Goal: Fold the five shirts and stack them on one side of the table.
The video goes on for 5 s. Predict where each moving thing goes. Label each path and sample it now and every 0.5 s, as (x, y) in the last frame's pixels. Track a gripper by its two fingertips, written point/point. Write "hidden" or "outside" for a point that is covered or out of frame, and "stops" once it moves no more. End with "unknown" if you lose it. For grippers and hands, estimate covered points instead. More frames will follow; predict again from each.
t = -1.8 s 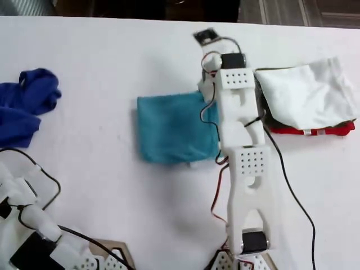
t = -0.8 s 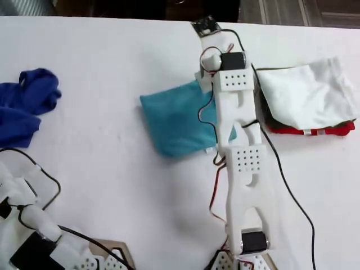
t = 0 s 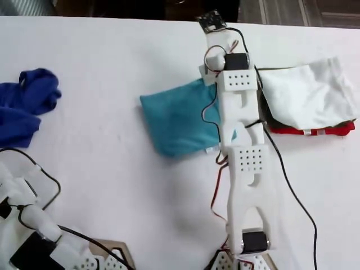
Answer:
left gripper: (24, 187)/(17, 190) (24, 187)/(17, 190) (24, 187)/(17, 190) (35, 170)/(27, 172) (63, 127)/(53, 128) (101, 90)/(88, 89) (164, 85)/(150, 80) (161, 107)/(148, 102) (152, 105)/(141, 101) (147, 95)/(135, 93) (96, 65)/(83, 65)
right gripper: (210, 80)/(224, 76) (209, 92)/(221, 88) (209, 91)/(220, 87) (213, 93)/(224, 88) (224, 101)/(237, 94) (233, 114)/(248, 106) (233, 133)/(250, 129) (236, 127)/(253, 124) (236, 133)/(253, 129) (247, 111)/(266, 111) (217, 87)/(236, 84)

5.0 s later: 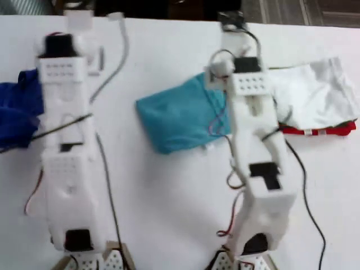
teal shirt: (185, 114) (187, 113) (188, 113) (188, 113) (188, 113) (190, 103) (237, 78) (286, 76) (302, 88) (307, 91) (310, 91)
left gripper: (92, 63)/(79, 63) (95, 99)/(85, 99) (93, 125)/(84, 126) (89, 126)/(80, 127) (89, 126)/(79, 127) (84, 127)/(74, 129) stops
right gripper: (214, 86)/(233, 82) (215, 86)/(233, 83) (216, 89)/(232, 86) (210, 107)/(225, 103) (212, 108)/(220, 106) (217, 90)/(224, 89) (243, 64)/(249, 64) (301, 64)/(307, 65) (324, 72)/(330, 75) (332, 83)/(338, 86) (338, 89)/(348, 93)

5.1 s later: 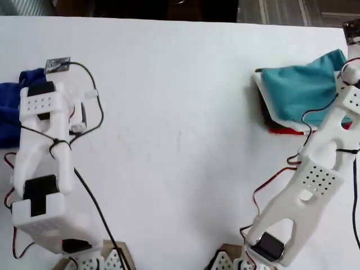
teal shirt: (310, 91) (311, 92) (311, 93) (311, 93) (311, 97) stops
left gripper: (82, 127)/(73, 129) (82, 127)/(73, 129) (82, 127)/(73, 129) (79, 125)/(70, 127) (71, 114)/(60, 116) (69, 111)/(58, 113) (69, 112)/(58, 114) (60, 118)/(48, 119) (72, 151)/(61, 151) (86, 177)/(76, 177) (97, 181)/(87, 179)
right gripper: (338, 87)/(350, 93) (324, 86)/(338, 90) (324, 78)/(339, 82) (311, 81)/(326, 82) (290, 102)/(304, 103) (326, 91)/(339, 96) (348, 95)/(357, 101) outside (326, 110)/(343, 114) (272, 161)/(287, 163) (245, 198)/(258, 198)

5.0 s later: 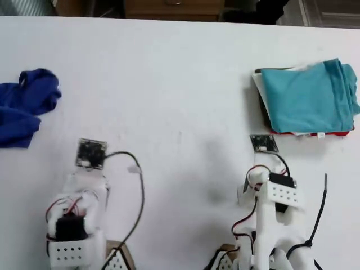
dark blue shirt: (24, 108) (24, 108) (24, 108) (24, 108) (24, 108) (24, 108) (25, 107) (26, 106) (32, 99) (56, 67) (88, 80)
left gripper: (97, 181)/(87, 179) (80, 179)/(70, 178) (64, 176)/(54, 177) (53, 179)/(21, 178) (29, 166)/(2, 163) (3, 144)/(0, 139) (4, 134)/(1, 132) (6, 124)/(2, 125) (11, 104)/(6, 107) (31, 44)/(26, 47) (56, 53)/(44, 51)
right gripper: (245, 198)/(258, 198) (248, 187)/(261, 187) (251, 175)/(265, 175) (246, 165)/(259, 163) (242, 161)/(255, 158) (241, 162)/(254, 158) (239, 163)/(252, 158) (237, 163)/(249, 159) stops

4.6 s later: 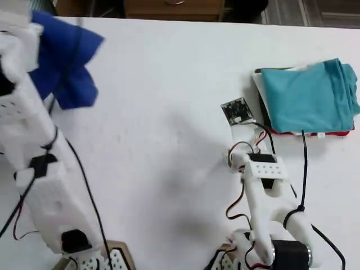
dark blue shirt: (61, 61) (95, 84) (128, 108) (135, 113) (142, 113) (147, 113) (150, 113) (152, 113) (144, 113) (123, 116) (89, 129)
left gripper: (35, 32)/(30, 35) (61, 58)/(48, 55) (87, 85)/(65, 75) (79, 111)/(58, 107) (111, 117)/(98, 115) (119, 117)/(109, 114) (118, 117)/(109, 112) (117, 116)/(110, 111) (102, 109)/(98, 106) (68, 102)/(64, 98) (12, 130)/(8, 126)
right gripper: (235, 164)/(247, 160) (235, 164)/(247, 160) (235, 164)/(247, 160) (235, 164)/(247, 160) (235, 164)/(247, 160) (235, 164)/(247, 160) (235, 164)/(247, 160) (235, 164)/(247, 160) (235, 164)/(247, 160) (232, 162)/(244, 157) (205, 149)/(218, 143)

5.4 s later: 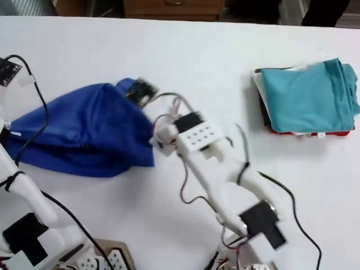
dark blue shirt: (86, 131) (86, 131) (86, 131) (86, 131) (86, 130) (91, 130) (102, 131) (110, 132) stops
left gripper: (9, 134)/(5, 130) (9, 134)/(5, 130) (9, 134)/(5, 130) (9, 134)/(5, 130) (9, 134)/(5, 130) (25, 138)/(21, 134) (56, 146)/(52, 142) (65, 149)/(61, 145) stops
right gripper: (157, 144)/(169, 134) (147, 153)/(160, 142) (137, 162)/(152, 150) (133, 165)/(144, 156) (141, 158)/(146, 153) (156, 136)/(161, 132) (175, 129)/(180, 125) (183, 144)/(193, 138) (180, 140)/(195, 130) (171, 147)/(185, 138) (167, 151)/(179, 144)

